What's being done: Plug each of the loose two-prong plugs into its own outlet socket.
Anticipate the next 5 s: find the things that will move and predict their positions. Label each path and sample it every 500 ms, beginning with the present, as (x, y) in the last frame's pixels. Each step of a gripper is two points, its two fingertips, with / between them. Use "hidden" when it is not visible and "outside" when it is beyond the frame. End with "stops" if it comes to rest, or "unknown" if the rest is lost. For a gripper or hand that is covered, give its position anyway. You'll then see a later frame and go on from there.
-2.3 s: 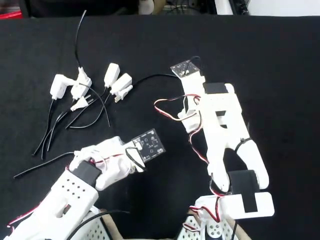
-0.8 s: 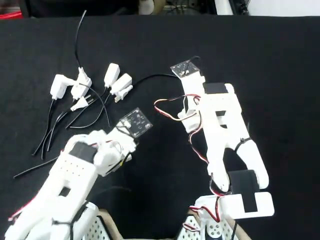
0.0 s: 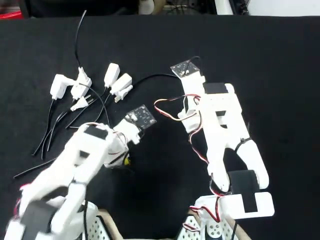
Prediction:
white outlet socket with black cord: (117, 157) (115, 155) hidden (122, 155) (119, 151) (119, 151) hidden hidden hidden hidden hidden
left gripper: (123, 163)/(113, 151) (118, 160)/(110, 149) (123, 162)/(115, 149) (119, 160)/(108, 148) (106, 149)/(95, 140) (61, 161)/(50, 157) (50, 169)/(38, 167) (50, 171)/(38, 169) (48, 173)/(36, 172) stops
right gripper: (191, 122)/(199, 120) (191, 122)/(199, 120) (191, 122)/(199, 120) (191, 122)/(199, 120) (191, 122)/(199, 120) (146, 140)/(153, 133) (102, 150)/(106, 140) (89, 161)/(92, 148) (82, 161)/(86, 148) (80, 160)/(84, 149) (80, 157)/(83, 150)

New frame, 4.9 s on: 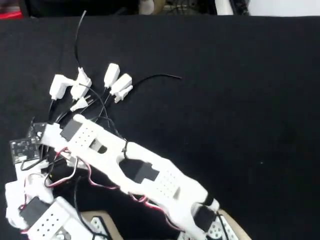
white two-prong plug with black cord: hidden hidden hidden (189, 154) (189, 158) (189, 162) (188, 167) (185, 168) (177, 161) (145, 138) (128, 145)
right gripper: (79, 158)/(82, 151) (82, 151)/(86, 145) (120, 119)/(125, 113) (164, 134)/(171, 129) (184, 156)/(191, 152) (184, 158)/(191, 155) (181, 163)/(189, 158) (179, 164)/(187, 160) (171, 158)/(179, 154) (142, 140)/(148, 135) (122, 146)/(131, 140)

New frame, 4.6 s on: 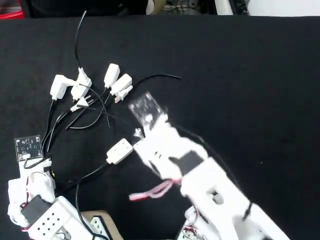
white two-prong plug with black cord: (138, 134) (126, 148) (127, 143) (126, 145) (125, 146) (126, 146) (126, 145) (126, 145) hidden hidden hidden
left gripper: (51, 172)/(39, 170) (51, 172)/(39, 170) (51, 172)/(39, 170) (51, 172)/(39, 170) (51, 172)/(39, 170) (50, 169)/(38, 168) (82, 164)/(67, 157) (114, 161)/(101, 149) (126, 160)/(112, 147) (123, 157)/(112, 145) (80, 125)/(68, 119)
right gripper: (136, 137)/(142, 131) (119, 149)/(128, 143) (121, 144)/(129, 138) (122, 145)/(130, 139) (123, 149)/(134, 139) (140, 161)/(151, 148) (188, 146)/(201, 140) (198, 131)/(210, 129) (198, 128)/(210, 125) stops

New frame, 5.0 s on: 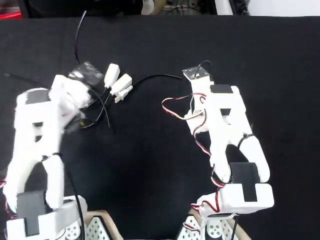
white outlet socket with black cord: hidden hidden (49, 101) hidden hidden hidden hidden (55, 104) hidden hidden (53, 108)
white outlet socket with black cord: (112, 75) (112, 75) (112, 75) (112, 75) (112, 75) (111, 76) (110, 76) hidden hidden hidden (115, 159)
left gripper: (80, 125)/(68, 119) (62, 111)/(52, 104) (58, 99)/(42, 93) (80, 94)/(62, 89) (110, 86)/(94, 82) (115, 79)/(102, 75) (113, 76)/(102, 71) (109, 71)/(97, 67) (105, 97)/(93, 92) (112, 148)/(100, 140) (120, 163)/(108, 152)

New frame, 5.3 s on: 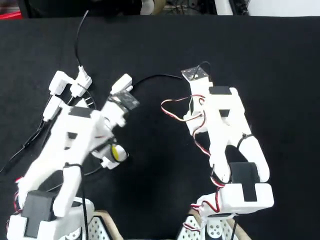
white outlet socket with black cord: (114, 157) (112, 152) (111, 149) stops
white two-prong plug with black cord: (123, 94) (123, 94) (123, 94) (123, 94) (123, 94) (120, 96) (123, 100) (160, 138) (179, 166) (182, 170) (184, 172)
left gripper: (117, 158)/(103, 148) (89, 136)/(74, 130) (76, 134)/(61, 131) (83, 163)/(72, 158) stops
right gripper: (198, 128)/(210, 125) (197, 128)/(209, 126) (176, 120)/(189, 119) (125, 100)/(140, 102) (121, 89)/(133, 95) (118, 91)/(126, 95) (119, 96)/(127, 97) (154, 135)/(162, 132) (172, 162)/(180, 158) (175, 166)/(183, 162) (174, 166)/(182, 162)

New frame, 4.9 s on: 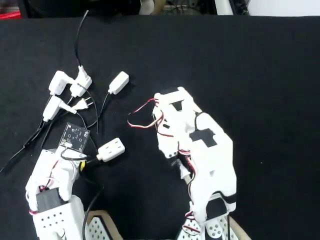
white two-prong plug with black cord: (184, 172) hidden hidden hidden (118, 136) (122, 139) (123, 140) (121, 138) (121, 133) (121, 126) (120, 120)
left gripper: (85, 164)/(74, 159) (85, 164)/(74, 159) (85, 164)/(74, 159) (85, 164)/(75, 159) (85, 164)/(75, 159) (86, 164)/(75, 160) (86, 164)/(75, 160) (86, 164)/(75, 160) (86, 164)/(75, 160) (94, 156)/(79, 151) (114, 135)/(86, 131)
right gripper: (176, 169)/(184, 164) (166, 158)/(174, 154) (156, 147)/(165, 144) (140, 143)/(148, 141) (121, 141)/(130, 138) (117, 143)/(126, 139) (117, 144)/(127, 140) (115, 142)/(126, 137) (115, 136)/(126, 132) (114, 127)/(126, 124) (113, 120)/(126, 116)

